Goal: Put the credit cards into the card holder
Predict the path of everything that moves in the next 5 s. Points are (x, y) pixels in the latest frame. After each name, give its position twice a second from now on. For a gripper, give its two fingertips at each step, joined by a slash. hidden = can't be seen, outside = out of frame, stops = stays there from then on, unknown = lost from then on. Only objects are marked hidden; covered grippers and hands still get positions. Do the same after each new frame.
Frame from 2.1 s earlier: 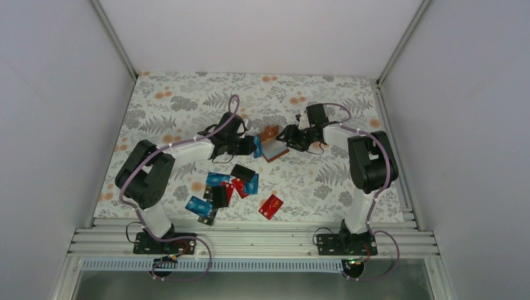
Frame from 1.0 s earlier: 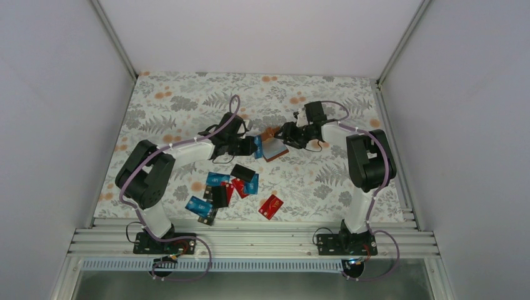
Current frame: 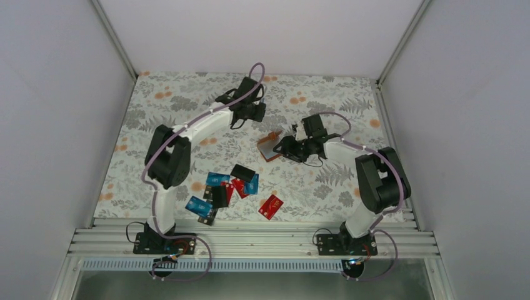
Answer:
brown card holder: (271, 147) (273, 147) (284, 152) (284, 152) (283, 152) (284, 152) (283, 152) (279, 150) stops
blue credit card: hidden (263, 133) (267, 153) (267, 153) (268, 153) (269, 154) (270, 156) (265, 163) (262, 150) (263, 139) (267, 140)
robot's left gripper: (259, 111)/(259, 111) (262, 128)/(263, 128) (264, 155)/(265, 155) (264, 154)/(264, 154) (265, 154)/(265, 154) (267, 155)/(267, 155) (270, 156)/(270, 156) (265, 162)/(265, 162) (256, 152)/(256, 152) (259, 139)/(260, 139) (264, 142)/(265, 142)
robot's right gripper: (274, 150)/(283, 155) (277, 147)/(286, 153) (285, 141)/(294, 146) (288, 146)/(296, 150) (285, 155)/(292, 159) (281, 153)/(287, 157) (269, 150)/(275, 153) (265, 149)/(271, 152) (264, 150)/(271, 153) (265, 150)/(273, 153) (270, 149)/(277, 151)

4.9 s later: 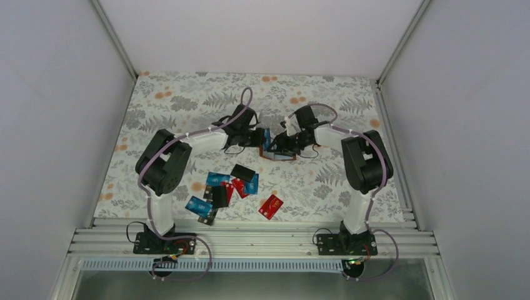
brown card holder: (277, 149) (277, 149) (277, 149) (276, 150) (275, 150) (273, 151) (271, 152) (270, 156) stops
blue credit card: (267, 139) (267, 144) (268, 147) (267, 148) (265, 149) (264, 150) (262, 152) (261, 156) stops
robot's left gripper: (265, 141)/(265, 141) (266, 146)/(267, 146) (270, 145)/(270, 145) (265, 149)/(266, 149) (265, 150)/(265, 150) (261, 153)/(262, 153) (261, 153)/(261, 153) (260, 156)/(261, 156) stops
robot's right gripper: (268, 150)/(275, 152) (289, 148)/(297, 151) (290, 151)/(297, 154) (289, 146)/(295, 149) (285, 147)/(291, 149) (283, 146)/(290, 150) (286, 150)/(287, 151) (286, 154)/(286, 154) stops

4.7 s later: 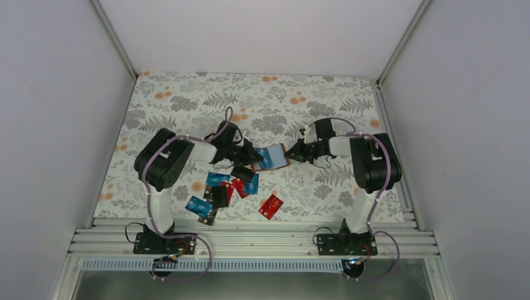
blue credit card: (262, 158) (264, 157) (267, 157) (270, 157) stops
robot's left gripper: (262, 159)/(262, 159) (264, 158)/(265, 158) (268, 159)/(268, 158) (270, 158)/(270, 158) (273, 157)/(273, 156) (270, 158)/(277, 155) (260, 157)/(276, 153) (259, 157)/(263, 157) (264, 155)/(265, 155) stops
robot's right gripper: (285, 155)/(286, 156) (285, 155)/(285, 156) (284, 155)/(285, 156) (284, 155)/(285, 156) (285, 155)/(285, 155) (284, 155)/(284, 156) (283, 156)/(284, 156) (283, 152)/(289, 155) (283, 148)/(290, 150) (275, 156)/(281, 158) (270, 157)/(276, 159)

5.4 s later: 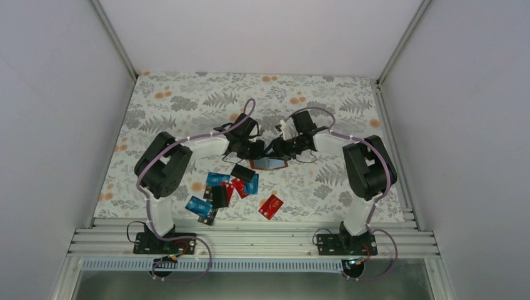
robot's left gripper: (264, 155)/(264, 155) (246, 155)/(246, 155) (240, 159)/(241, 159) (247, 158)/(247, 158) (251, 152)/(252, 152) (238, 158)/(240, 158) (219, 183)/(228, 183) (197, 205)/(214, 201) (195, 218)/(218, 220) (196, 219)/(217, 221) (200, 220)/(217, 222)
robot's right gripper: (263, 155)/(268, 157) (251, 157)/(256, 158) (247, 155)/(253, 157) (251, 152)/(257, 153) (259, 147)/(265, 148) (262, 145)/(269, 146) (258, 163)/(265, 163) (251, 172)/(259, 171) stops

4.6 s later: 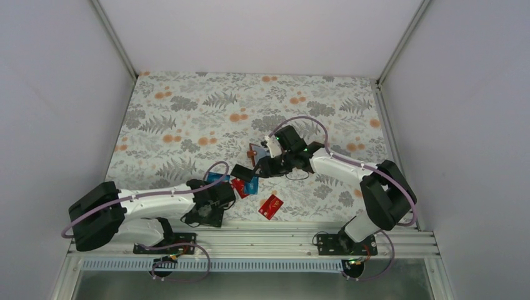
robot's left gripper: (196, 219)/(217, 222) (201, 220)/(218, 222) (201, 220)/(221, 222) (199, 220)/(218, 222) (199, 222)/(218, 224) (202, 223)/(217, 224) (209, 218)/(223, 220) (222, 208)/(236, 211) (243, 183)/(257, 185) (253, 170)/(267, 173) (258, 166)/(271, 169)
robot's right gripper: (252, 174)/(260, 173) (253, 175)/(260, 174) (253, 176)/(260, 175) (253, 176)/(260, 175) (253, 176)/(260, 175) (253, 176)/(260, 175) (253, 176)/(261, 175) (255, 168)/(262, 167) (264, 156)/(270, 156) (265, 156)/(269, 157) (265, 158)/(265, 158)

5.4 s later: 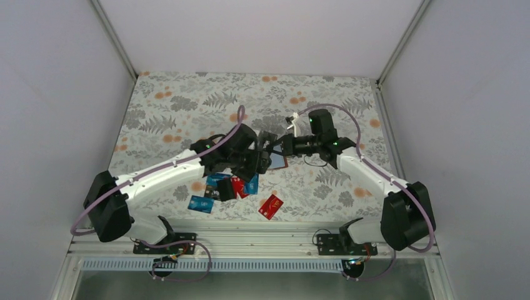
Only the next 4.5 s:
black printed credit card: (267, 141) (265, 141) (264, 141) (262, 141) (263, 145) (267, 149) (268, 151) (263, 155) (259, 157) (258, 157)
robot's left gripper: (249, 157)/(270, 162) (241, 136)/(252, 139) (251, 136)/(255, 139) (255, 139)/(256, 140) (255, 140)/(255, 140) (264, 149)/(264, 149) (265, 151)/(266, 151) (262, 154)/(263, 154) (259, 158)/(259, 158) (257, 158)/(258, 158)
robot's right gripper: (268, 148)/(268, 148) (268, 145)/(268, 145) (266, 144)/(266, 144) (263, 145)/(263, 145) (267, 137)/(271, 136) (284, 141)/(290, 144) (280, 146)/(285, 148) (276, 151)/(280, 153) stops

